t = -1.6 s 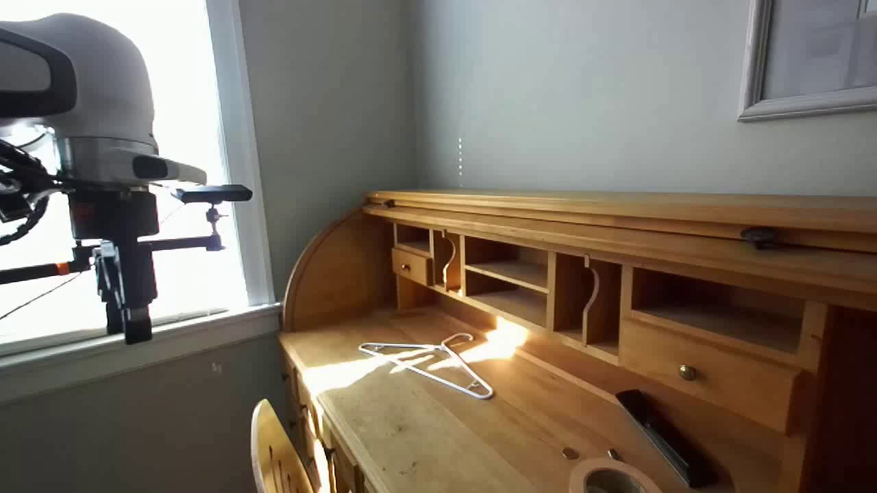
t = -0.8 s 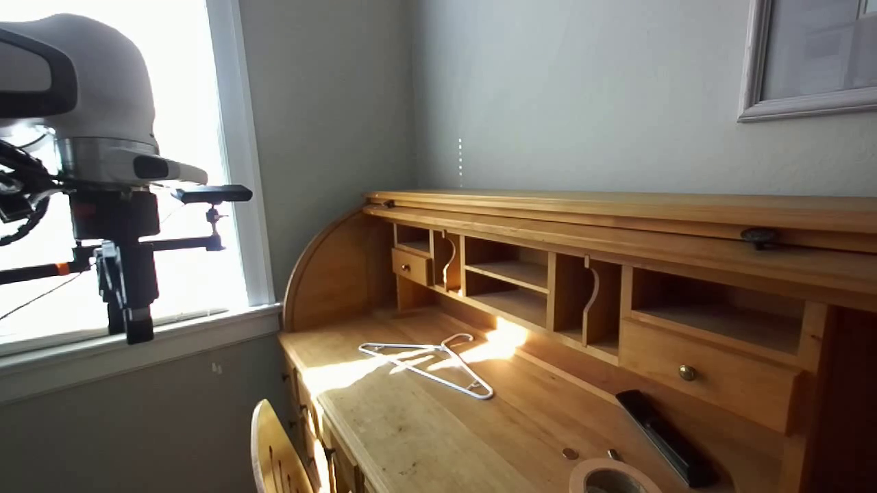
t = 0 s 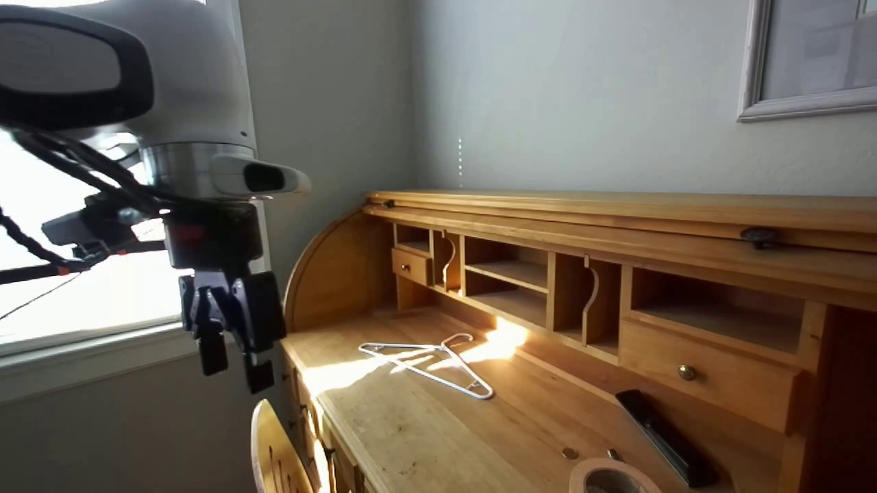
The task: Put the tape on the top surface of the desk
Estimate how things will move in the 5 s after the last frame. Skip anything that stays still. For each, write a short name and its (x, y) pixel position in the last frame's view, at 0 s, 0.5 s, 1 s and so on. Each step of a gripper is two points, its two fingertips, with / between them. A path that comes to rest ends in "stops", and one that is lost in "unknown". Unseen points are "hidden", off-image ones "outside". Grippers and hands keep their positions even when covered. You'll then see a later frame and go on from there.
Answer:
gripper: (262, 390)/(217, 375) (377, 364)/(315, 353) (475, 363)/(402, 363) (479, 361)/(406, 362) (551, 380)/(477, 388) (593, 424)/(518, 419) (600, 435)/(526, 428) (591, 487)/(519, 478) (594, 485)/(526, 482) (605, 492)/outside outside

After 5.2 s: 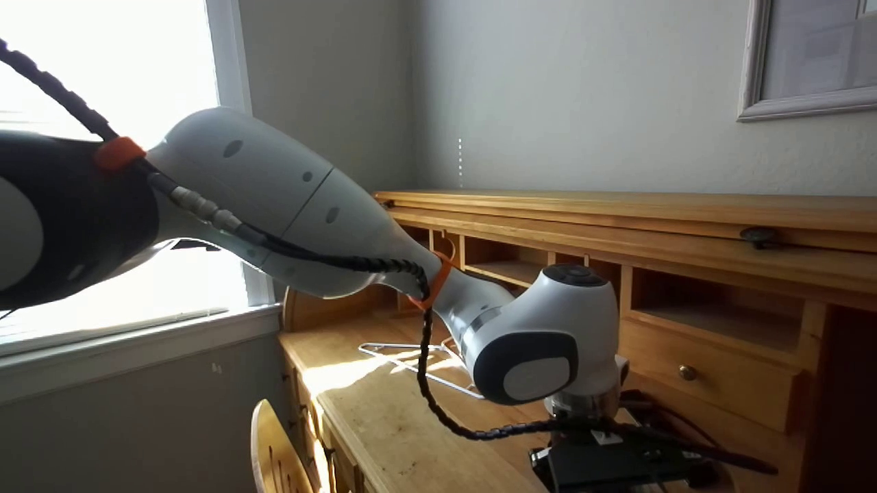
tan tape roll: (614, 490) (598, 468) (582, 446) (570, 399) (567, 302) (550, 220) (560, 202) (572, 185) (579, 173) (582, 183) (591, 175)
gripper: outside (601, 478)/(584, 481) (573, 436)/(555, 439) (533, 413)/(513, 409) (539, 303)/(519, 302) (522, 229)/(503, 231) (525, 217)/(507, 219) (549, 194)/(532, 197) (556, 186)/(539, 190) (558, 198)/(541, 202) (569, 189)/(553, 194)

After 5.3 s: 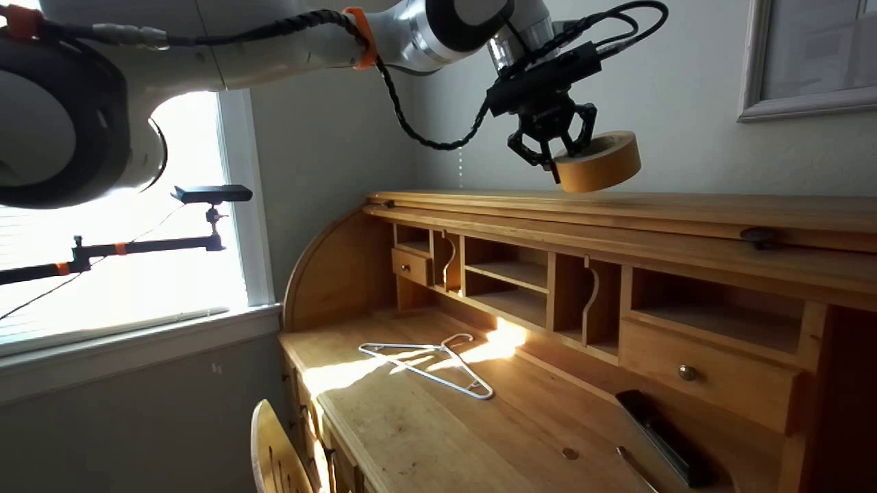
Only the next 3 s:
tan tape roll: (598, 162) (605, 170) (613, 178) (618, 183) stops
gripper: (577, 177)/(562, 183) (592, 181)/(578, 187) (595, 165)/(566, 178) (609, 123)/(560, 152) (560, 82)/(511, 113) (507, 86)/(463, 111) (498, 92)/(462, 111)

